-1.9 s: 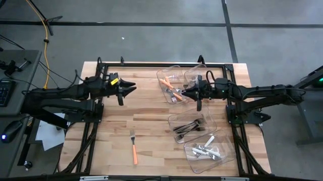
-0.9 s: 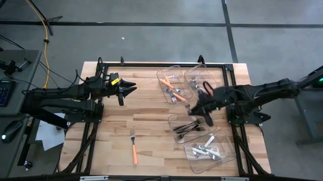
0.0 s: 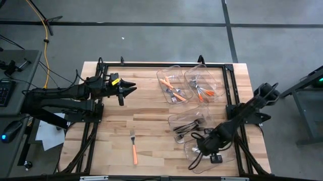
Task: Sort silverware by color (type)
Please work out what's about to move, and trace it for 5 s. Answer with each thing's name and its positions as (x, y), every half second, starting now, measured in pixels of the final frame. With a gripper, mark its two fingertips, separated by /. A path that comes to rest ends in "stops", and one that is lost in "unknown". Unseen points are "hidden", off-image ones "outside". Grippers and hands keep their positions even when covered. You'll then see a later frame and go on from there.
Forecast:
robot's right gripper: (210, 151)/(209, 150) (208, 150)/(208, 149) (208, 152)/(207, 149) (209, 151)/(208, 149) (206, 140)/(206, 138) (179, 114)/(180, 112) (175, 95)/(175, 93) stops

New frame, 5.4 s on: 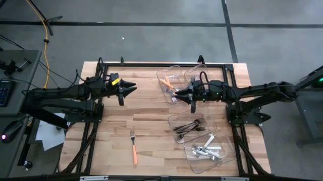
robot's left gripper: (136, 84)/(137, 87) (136, 84)/(137, 87) (136, 84)/(137, 87) (137, 99)/(136, 102) (125, 134)/(125, 137) (129, 130)/(129, 136) (130, 126)/(129, 131) (131, 128)/(131, 133) (133, 130)/(132, 135) (131, 131)/(131, 134) (130, 135)/(130, 135)

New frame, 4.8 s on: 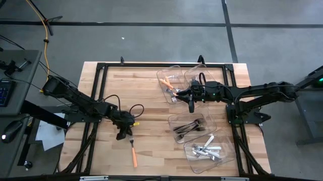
peach-handled fork: (133, 150) (132, 150) (140, 125) (147, 99) (153, 79) (155, 79) (157, 79) (158, 79) (159, 79) (159, 79) (173, 74)
robot's left gripper: (130, 134)/(130, 134) (130, 134)/(130, 134) (139, 112)/(139, 112) (137, 86)/(137, 86) (135, 72)/(135, 72) (137, 73)/(137, 73) (137, 72)/(137, 72) (142, 71)/(142, 71) (142, 71)/(142, 71) (139, 72)/(140, 75) (125, 78)/(126, 83)
robot's right gripper: (176, 96)/(176, 94) (176, 96)/(176, 94) (175, 94)/(175, 92) (175, 91)/(175, 89) (172, 89)/(173, 84) (167, 87)/(170, 82) (168, 84)/(170, 80) (168, 84)/(169, 82) (168, 84)/(169, 83) (169, 83)/(169, 82) (182, 78)/(182, 78)

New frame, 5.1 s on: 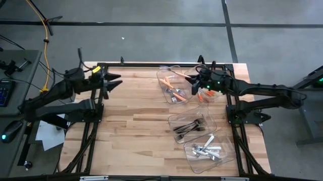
peach-handled fork: (176, 73) (183, 84) (175, 84) stops
robot's left gripper: (122, 76)/(123, 81) (119, 73)/(121, 78) (119, 73)/(121, 78) (119, 73)/(121, 78) (119, 73)/(121, 77) (119, 70)/(121, 75) (127, 81)/(127, 82) (126, 88)/(126, 88) (120, 93)/(120, 93) (120, 95)/(120, 95) (124, 96)/(124, 96)
robot's right gripper: (185, 78)/(186, 77) (185, 85)/(186, 84) (178, 83)/(179, 82) (177, 84)/(180, 83) (179, 83)/(183, 80) (179, 84)/(182, 80) (176, 83)/(177, 80) (176, 83)/(177, 80) (176, 83)/(177, 80) (176, 84)/(177, 80) (183, 92)/(184, 89)

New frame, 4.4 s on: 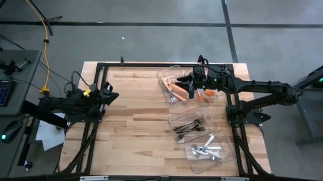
robot's right gripper: (176, 83)/(177, 80) (180, 91)/(181, 87) (197, 98)/(197, 97) (205, 97)/(205, 97) (209, 92)/(209, 92) (207, 98)/(207, 98) (202, 105)/(202, 105) stops

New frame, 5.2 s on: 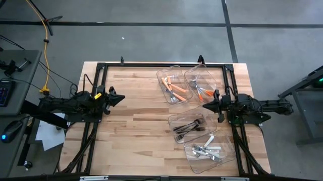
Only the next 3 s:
robot's left gripper: (125, 97)/(125, 97) (126, 98)/(126, 98) (127, 107)/(127, 107) stops

